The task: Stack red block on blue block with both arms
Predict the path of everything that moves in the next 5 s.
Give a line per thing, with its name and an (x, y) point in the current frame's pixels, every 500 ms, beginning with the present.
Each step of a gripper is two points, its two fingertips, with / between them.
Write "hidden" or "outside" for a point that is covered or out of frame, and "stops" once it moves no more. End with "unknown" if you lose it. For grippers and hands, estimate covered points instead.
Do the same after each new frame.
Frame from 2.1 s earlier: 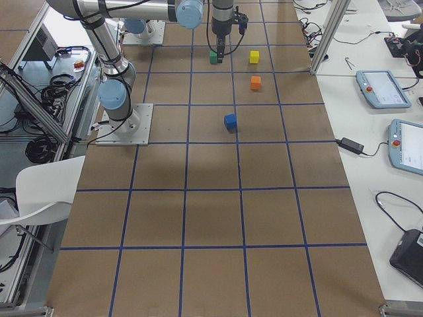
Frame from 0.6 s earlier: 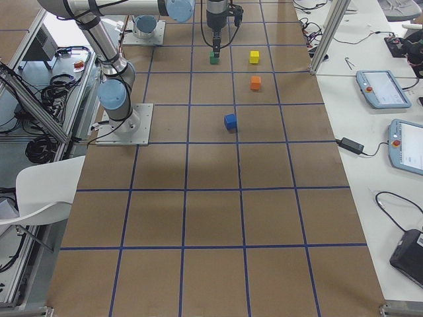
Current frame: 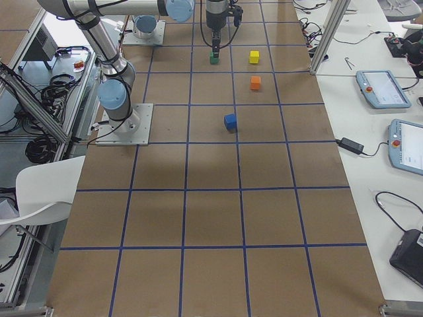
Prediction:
red block: hidden hidden (225, 24) (227, 42) (228, 62) (229, 68) stops
robot's left gripper: (215, 18)/(217, 26) (218, 20)/(219, 25) (225, 19)/(225, 24) (228, 39)/(228, 44) (231, 60)/(231, 65) (231, 62)/(231, 70) (237, 31)/(235, 39) outside outside outside outside
robot's right gripper: (217, 44)/(216, 57) (216, 44)/(216, 57) (216, 44)/(216, 57) (216, 44)/(216, 57) (216, 44)/(216, 58) (215, 45)/(217, 58) (216, 45)/(217, 58) (217, 47)/(217, 60) (218, 48)/(218, 61) (224, 45)/(223, 57) (231, 50)/(229, 61)

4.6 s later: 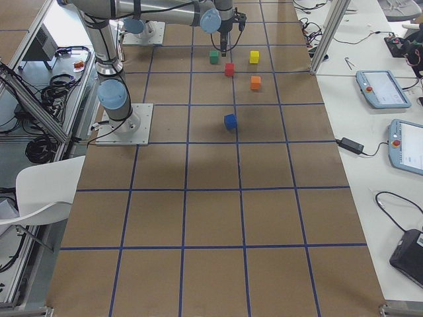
red block: (229, 69) (229, 69) (229, 69) (229, 69) (229, 69) (229, 69) (229, 69) (233, 69) (238, 69) (238, 78) (234, 95)
robot's right gripper: (225, 45)/(224, 57) (232, 52)/(230, 63) (234, 59)/(232, 70) (234, 60)/(233, 70) (233, 62)/(233, 72) (231, 63)/(231, 74) (230, 66)/(230, 73) (232, 61)/(231, 67) (239, 58)/(239, 64) (239, 75)/(240, 83) (235, 94)/(237, 102)

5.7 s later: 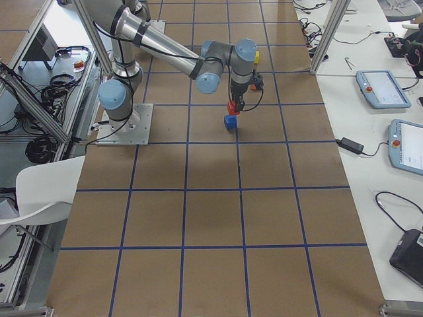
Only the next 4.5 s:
robot's right gripper: (234, 104)/(236, 112) (232, 106)/(235, 114) (233, 108)/(236, 116) (233, 109)/(236, 117) (232, 110)/(235, 118) (233, 108)/(236, 120) (234, 101)/(238, 115) (225, 78)/(226, 93) (222, 56)/(223, 69) (220, 51)/(220, 65)

